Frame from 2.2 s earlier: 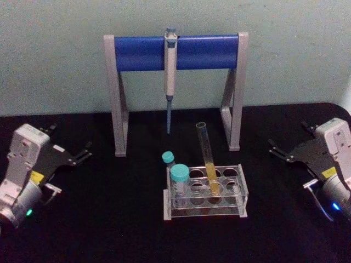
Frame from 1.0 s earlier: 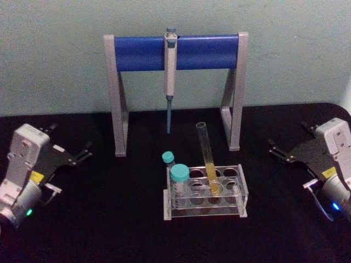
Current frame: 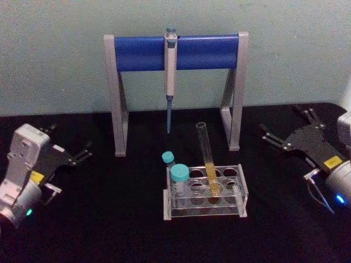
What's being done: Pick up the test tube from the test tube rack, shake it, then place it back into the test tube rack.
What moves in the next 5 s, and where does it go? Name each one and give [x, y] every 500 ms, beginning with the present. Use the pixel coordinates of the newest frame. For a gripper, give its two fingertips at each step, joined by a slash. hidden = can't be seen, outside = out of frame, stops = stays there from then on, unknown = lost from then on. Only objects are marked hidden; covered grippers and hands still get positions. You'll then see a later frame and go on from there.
glass test tube with yellow liquid: [208, 161] [208, 161] [208, 161] [208, 161] [208, 161] [208, 161] [208, 161] [209, 160] [210, 157] [211, 152] [216, 144]
robot's right gripper: [263, 125]/[295, 106] [223, 136]/[249, 112] [199, 150]/[222, 125] [194, 152]/[216, 128] [195, 151]/[218, 129] [196, 150]/[218, 128] [198, 147]/[215, 130] [204, 142]/[210, 136] [205, 142]/[210, 136] [204, 141]/[210, 135] [211, 127]/[216, 121]

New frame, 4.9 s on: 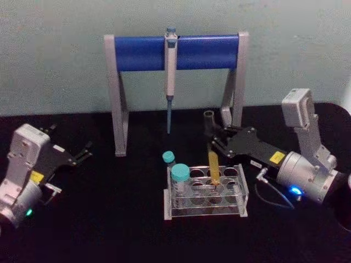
glass test tube with yellow liquid: [212, 148] [229, 126] [234, 116] [223, 124] [238, 140] [253, 125] [255, 120] [253, 119] [251, 118] [231, 121] [237, 128]
robot's right gripper: [208, 131]/[214, 126] [230, 104]/[236, 99] [238, 98]/[245, 93] [221, 107]/[227, 101] [235, 126]/[240, 120] [257, 109]/[264, 103] [232, 101]/[238, 96] [239, 120]/[244, 115] [254, 102]/[261, 97] [226, 101]/[231, 96] [238, 117]/[243, 111]

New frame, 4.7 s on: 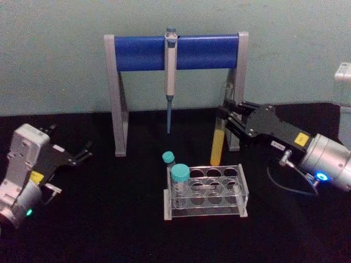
glass test tube with yellow liquid: [221, 124] [247, 130] [243, 115] [233, 121] [225, 125] [218, 129] [216, 137] [216, 142] [215, 146] [213, 150] [212, 154]
robot's right gripper: [222, 108]/[227, 102] [249, 111]/[255, 105] [241, 98]/[247, 93] [228, 107]/[234, 101] [224, 106]/[229, 100] [217, 113]/[223, 107] [216, 121]/[221, 116] [216, 125]/[220, 119] [213, 131]/[218, 126] [211, 135]/[216, 130] [210, 138]/[214, 133]

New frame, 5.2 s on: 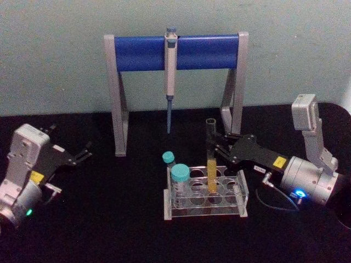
robot's right gripper: [209, 140]/[214, 134] [208, 142]/[213, 137] [208, 143]/[212, 138] [208, 144]/[213, 139] [208, 144]/[213, 138] [202, 149]/[217, 133] [201, 152]/[220, 131] [219, 119]/[245, 99] [253, 121]/[285, 109] [254, 147]/[283, 137] [253, 146]/[283, 137]

